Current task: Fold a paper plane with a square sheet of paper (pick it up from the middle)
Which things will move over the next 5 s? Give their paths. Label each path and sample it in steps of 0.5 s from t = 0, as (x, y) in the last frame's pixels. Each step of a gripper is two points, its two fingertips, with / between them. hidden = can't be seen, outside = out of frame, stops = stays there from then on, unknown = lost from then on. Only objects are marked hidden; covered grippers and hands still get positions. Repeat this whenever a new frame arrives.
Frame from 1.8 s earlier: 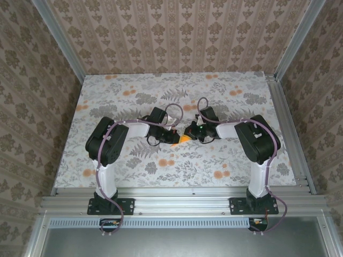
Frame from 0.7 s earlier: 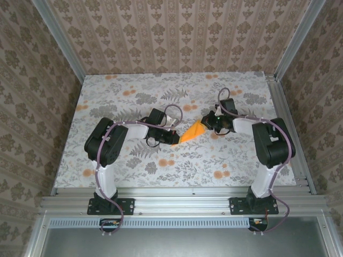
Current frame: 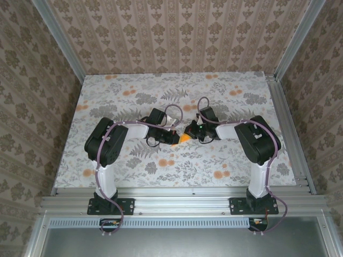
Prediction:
robot's left gripper: (179, 143)/(179, 143) (179, 143)/(179, 143) (179, 143)/(179, 143) (179, 143)/(179, 143) (179, 143)/(179, 143) (179, 143)/(179, 143) (179, 143)/(179, 143) (179, 143)/(179, 143) (180, 146)/(181, 146) (180, 137)/(186, 139) (179, 139)/(185, 143)
robot's right gripper: (185, 133)/(185, 133) (189, 129)/(190, 129) (195, 124)/(196, 125) (202, 119)/(202, 120) (192, 121)/(192, 121) (191, 126)/(191, 126) (196, 122)/(196, 122) (203, 117)/(203, 117) (204, 119)/(206, 121) (203, 134)/(207, 137) (206, 138)/(210, 141)

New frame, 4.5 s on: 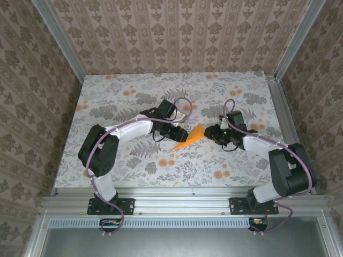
robot's left gripper: (180, 137)/(186, 139) (179, 139)/(185, 143) (180, 140)/(183, 142) (179, 140)/(183, 142) (179, 138)/(182, 139) (179, 139)/(179, 139) stops
robot's right gripper: (203, 134)/(207, 137) (206, 138)/(211, 141) (207, 139)/(212, 142) (208, 140)/(212, 143) (207, 140)/(212, 143) (203, 141)/(207, 144) (188, 141)/(194, 146) (182, 139)/(187, 144) (181, 139)/(186, 143) stops

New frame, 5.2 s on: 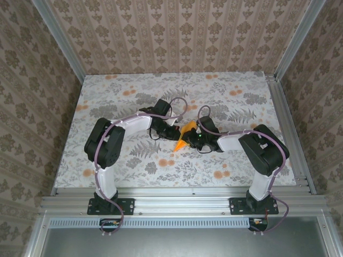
orange folded paper plane: (186, 134) (185, 134) (190, 136) (192, 146) (190, 146) (189, 146) stops
robot's left gripper: (179, 139)/(179, 139) (178, 139)/(179, 139) (174, 138)/(178, 138) (167, 144)/(172, 144) (166, 144)/(171, 145) (166, 144)/(171, 145) (167, 141)/(173, 141) (162, 129)/(173, 132) (136, 117)/(154, 121) (106, 122)/(125, 121) (103, 122)/(121, 121)
robot's right gripper: (181, 139)/(183, 141) (182, 140)/(182, 140) (189, 142)/(190, 142) (193, 150)/(194, 150) (190, 152)/(192, 152) (189, 152)/(192, 152) (188, 151)/(192, 151) (186, 141)/(193, 140) (203, 133)/(219, 132) (224, 125)/(243, 127) (237, 122)/(256, 126)

